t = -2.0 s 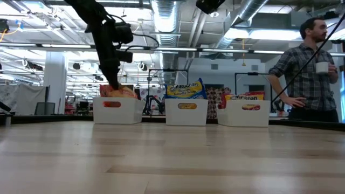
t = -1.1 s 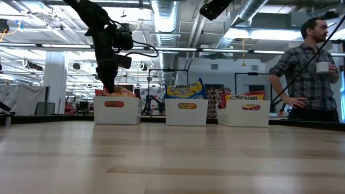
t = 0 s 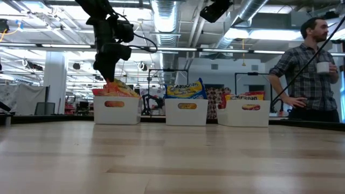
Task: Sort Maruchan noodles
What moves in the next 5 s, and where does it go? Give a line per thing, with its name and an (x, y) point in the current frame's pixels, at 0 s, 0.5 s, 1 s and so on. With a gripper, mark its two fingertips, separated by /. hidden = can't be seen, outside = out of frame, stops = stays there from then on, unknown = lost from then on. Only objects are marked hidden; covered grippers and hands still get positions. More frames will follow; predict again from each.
robot's left gripper: (110, 84)/(112, 81) (104, 77)/(106, 75) (96, 87)/(99, 84) (102, 97)/(105, 95) (102, 106)/(106, 103) (100, 98)/(104, 95) (109, 82)/(112, 80) (114, 87)/(117, 84) (104, 93)/(108, 91) (110, 88)/(113, 85) (112, 67)/(116, 62)

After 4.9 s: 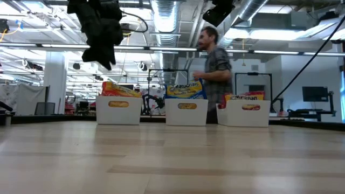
robot's left gripper: (111, 70)/(114, 65) (105, 87)/(108, 83) (98, 100)/(100, 98) (92, 101)/(94, 99) (84, 73)/(86, 68) (42, 53)/(40, 46) (25, 41)/(17, 29) outside outside outside outside
robot's right gripper: (216, 26)/(219, 22) (216, 26)/(219, 22) (216, 27)/(220, 23) (216, 27)/(220, 23) (213, 24)/(217, 20) outside outside outside outside outside outside

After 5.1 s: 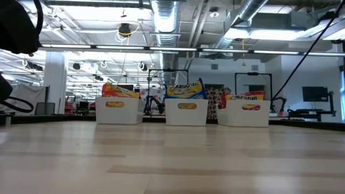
red roast beef Maruchan noodle packet: hidden hidden (3, 105) (26, 97) (62, 81) (98, 60) (129, 41) (143, 30) (149, 30) (159, 37) (186, 58)
robot's left gripper: outside outside outside outside (48, 45)/(48, 45) (87, 36)/(87, 36) (122, 14)/(122, 14) (135, 5)/(135, 5) (143, 5)/(143, 5) (153, 11)/(153, 11) (159, 15)/(159, 9)
robot's right gripper: outside outside outside outside outside outside/(184, 3) outside/(161, 11) (158, 3)/(159, 17) (161, 9)/(162, 21) (165, 20)/(165, 21) (185, 44)/(185, 44)

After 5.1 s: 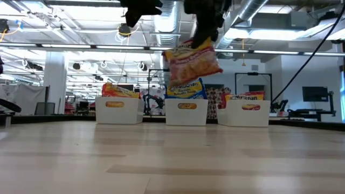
red roast beef Maruchan noodle packet: (191, 62) (222, 53) (237, 68) (244, 85) (244, 92) (245, 93) (245, 92) (245, 92) (244, 92) (241, 94) (242, 95)
robot's left gripper: (161, 12)/(161, 7) (159, 21)/(160, 16) (158, 23)/(159, 19) (156, 26)/(158, 22) (155, 28)/(156, 25) (155, 29)/(156, 25) (155, 29)/(156, 25) (154, 29)/(155, 26) (151, 33)/(153, 30) stops
robot's right gripper: (192, 47)/(192, 47) (221, 39)/(221, 39) (239, 61)/(239, 61) (242, 74)/(242, 74) (237, 85)/(237, 85) (245, 86)/(245, 86) (243, 76)/(243, 77) (254, 66)/(258, 71) (257, 89)/(261, 92) (252, 96)/(258, 98) (253, 83)/(258, 87)

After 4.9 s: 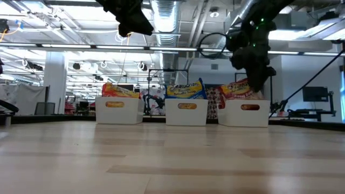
robot's left gripper: (151, 33)/(152, 30) (151, 34)/(152, 31) (151, 34)/(152, 31) (151, 34)/(152, 31) (151, 34)/(152, 31) (150, 31)/(151, 27) (118, 20)/(119, 16) (94, 25)/(93, 19) (89, 52)/(88, 48) (90, 69)/(89, 65) (89, 69)/(88, 66)
robot's right gripper: (252, 88)/(258, 92) (236, 72)/(242, 75) (249, 88)/(254, 90) (249, 96)/(254, 97) (250, 96)/(255, 97) (248, 77)/(252, 79) (223, 22)/(226, 28) (220, 14)/(223, 21) (221, 3)/(223, 12) outside outside

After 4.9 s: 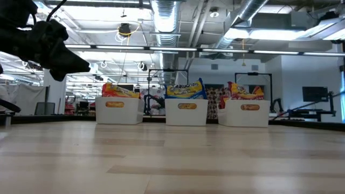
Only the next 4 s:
robot's right gripper: outside outside (289, 12)/(280, 24) (285, 42)/(277, 51) (284, 49)/(276, 57) stops

